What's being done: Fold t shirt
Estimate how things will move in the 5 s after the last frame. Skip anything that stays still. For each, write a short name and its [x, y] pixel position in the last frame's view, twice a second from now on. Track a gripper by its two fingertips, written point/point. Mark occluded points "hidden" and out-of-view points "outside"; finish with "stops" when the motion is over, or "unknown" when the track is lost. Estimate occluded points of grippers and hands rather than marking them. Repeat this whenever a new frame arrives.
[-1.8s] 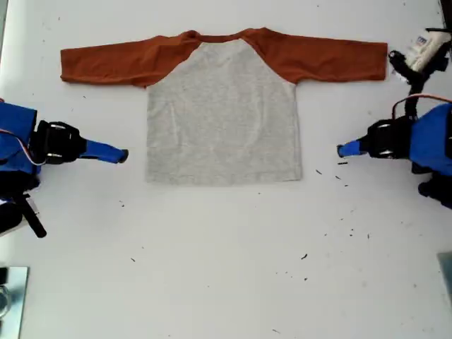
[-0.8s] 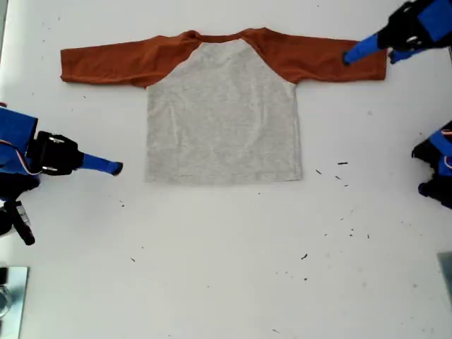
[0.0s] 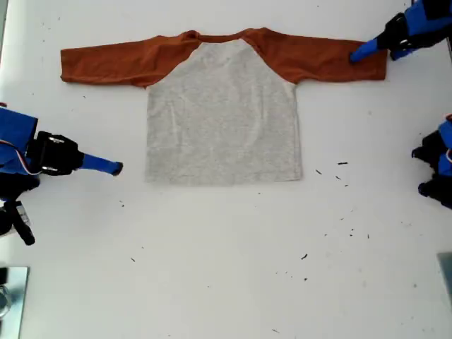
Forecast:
gray shirt with rust sleeves: [223, 99] [237, 94] [229, 95] [218, 100] [218, 100] [218, 100] [218, 100] [218, 100] [214, 99] [213, 100] [221, 104]
robot's left gripper: [118, 172]/[118, 172] [118, 172]/[118, 172] [118, 172]/[118, 172] [118, 172]/[118, 172] [118, 172]/[118, 172] [100, 144]/[100, 144] [72, 53]/[92, 37] [75, 59]/[93, 45] [79, 72]/[83, 69] [126, 33]/[126, 33] [209, 67]/[221, 65]
robot's right gripper: [398, 45]/[364, 47] [391, 41]/[387, 41] [289, 47]/[279, 52] [309, 66]/[291, 73] [356, 131]/[353, 131] [358, 135]/[355, 136] [355, 133]/[352, 133] stops

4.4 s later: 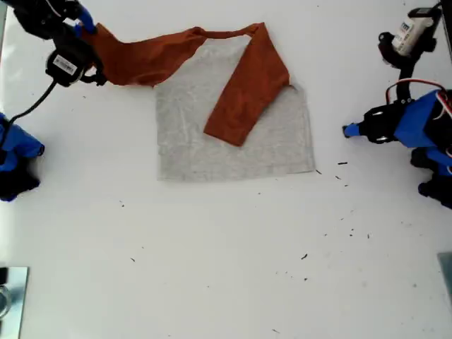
gray shirt with rust sleeves: [212, 99] [220, 103] [228, 107] [234, 111] [234, 111] [234, 110] [235, 111] [238, 118] [241, 125] [242, 122] [243, 117]
robot's left gripper: [100, 36]/[101, 35] [221, 62]/[239, 58] [140, 100]/[140, 100] [119, 136]/[119, 136] [153, 140]/[175, 137] [156, 168]/[176, 168] [170, 169]/[171, 169] [161, 230]/[161, 230] [168, 140]/[170, 140] [128, 87]/[136, 79] [122, 159]/[122, 159]
robot's right gripper: [353, 131]/[350, 132] [353, 131]/[350, 132] [353, 132]/[350, 132] [358, 134]/[353, 135] [329, 110]/[296, 116] [319, 140]/[292, 146] [307, 148]/[303, 149] [319, 194]/[317, 196] [304, 111]/[300, 110] [359, 78]/[345, 67] [347, 139]/[337, 137]

